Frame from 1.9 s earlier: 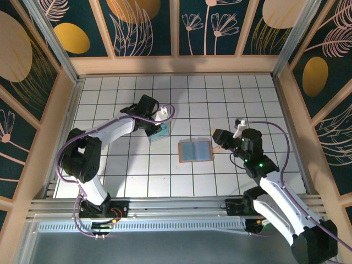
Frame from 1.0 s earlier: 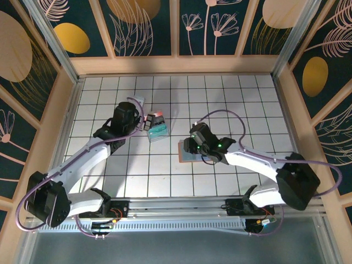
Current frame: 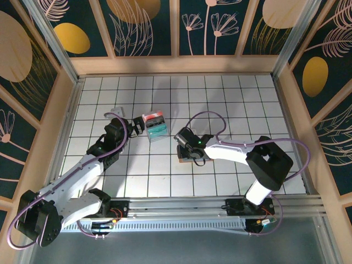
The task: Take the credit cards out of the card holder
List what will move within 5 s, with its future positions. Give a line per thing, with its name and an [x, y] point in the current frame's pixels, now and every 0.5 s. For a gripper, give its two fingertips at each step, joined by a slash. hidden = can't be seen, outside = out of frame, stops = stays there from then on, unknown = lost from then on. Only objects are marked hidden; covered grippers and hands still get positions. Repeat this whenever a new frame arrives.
robot's left gripper: [118, 122]/[137, 117] [117, 124]/[136, 118] [117, 125]/[136, 119] [117, 125]/[136, 119] [120, 125]/[139, 120] [131, 127]/[150, 124] [144, 134]/[164, 134] [165, 143]/[184, 148] [165, 146]/[184, 150] stops
robot's right gripper: [182, 152]/[193, 150] [183, 153]/[194, 151] [182, 154]/[193, 152] [184, 155]/[192, 153] [187, 152]/[192, 151] [192, 151]/[200, 149] [203, 149]/[211, 149] [211, 146]/[219, 147] [212, 139]/[218, 140] [201, 141]/[205, 141] [195, 148]/[199, 148]

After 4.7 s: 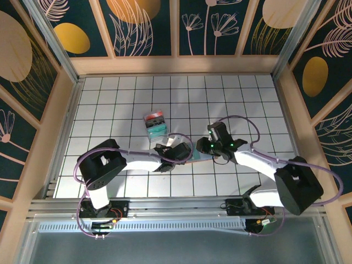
robot's right gripper: [198, 146]/[203, 146] [195, 149]/[199, 150] [195, 150]/[199, 151] [194, 151]/[198, 152] [194, 151]/[197, 152] [193, 149]/[195, 150] [193, 148]/[193, 148] [196, 146]/[196, 147] [199, 149]/[200, 149] stops

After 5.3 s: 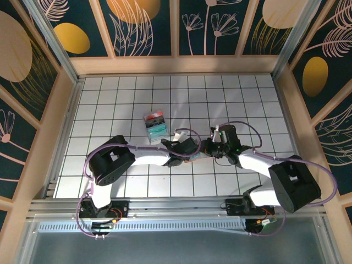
teal credit card: [196, 150] [196, 150] [199, 148] [205, 145] [208, 139] [202, 133] [200, 129] [200, 128] [191, 126] hidden hidden
robot's left gripper: [167, 143]/[186, 147] [167, 143]/[186, 147] [168, 143]/[186, 147] [168, 143]/[186, 147] [170, 134]/[190, 136] [179, 128]/[192, 129] [191, 126]/[198, 127] [197, 126]/[199, 127] [192, 126]/[192, 126] [167, 118]/[167, 118] [157, 122]/[157, 122]
robot's right gripper: [197, 147]/[198, 147] [196, 147]/[197, 147] [201, 145]/[201, 145] [209, 143]/[209, 143] [211, 138]/[212, 138] [206, 133]/[206, 133] [205, 130]/[206, 130] [205, 129]/[205, 129] [205, 131]/[207, 131] [212, 131]/[218, 132] [213, 127]/[227, 129]

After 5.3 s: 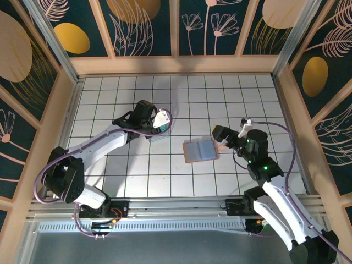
robot's left gripper: [157, 122]/[157, 122] [156, 126]/[156, 126] [157, 126]/[157, 126] [158, 128]/[158, 128] [158, 126]/[159, 128] [156, 122]/[159, 129] [156, 121]/[159, 128] [154, 113]/[160, 122] [142, 104]/[157, 117] [123, 102]/[144, 107] [106, 115]/[127, 112]
robot's right gripper: [215, 128]/[229, 131] [215, 127]/[229, 131] [215, 127]/[230, 131] [215, 127]/[230, 131] [215, 127]/[229, 131] [215, 127]/[229, 131] [215, 127]/[230, 131] [216, 126]/[230, 130] [217, 126]/[232, 130] [219, 126]/[235, 132] [226, 126]/[243, 132]

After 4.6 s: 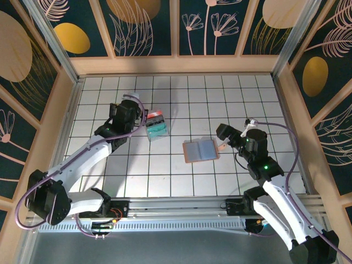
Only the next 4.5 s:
robot's left gripper: [119, 105]/[141, 108] [101, 118]/[123, 113] [87, 118]/[107, 110] [87, 116]/[108, 109] [89, 113]/[110, 107] [89, 114]/[110, 109] [92, 121]/[112, 117] [93, 118]/[112, 113] [90, 123]/[110, 117] [90, 122]/[109, 116]
robot's right gripper: [220, 126]/[236, 132] [229, 125]/[246, 132] [241, 124]/[260, 132] [253, 120]/[273, 129] [253, 116]/[272, 125] [252, 118]/[272, 125] [251, 121]/[271, 129] [245, 121]/[265, 125] [236, 122]/[256, 124] [237, 119]/[256, 120]

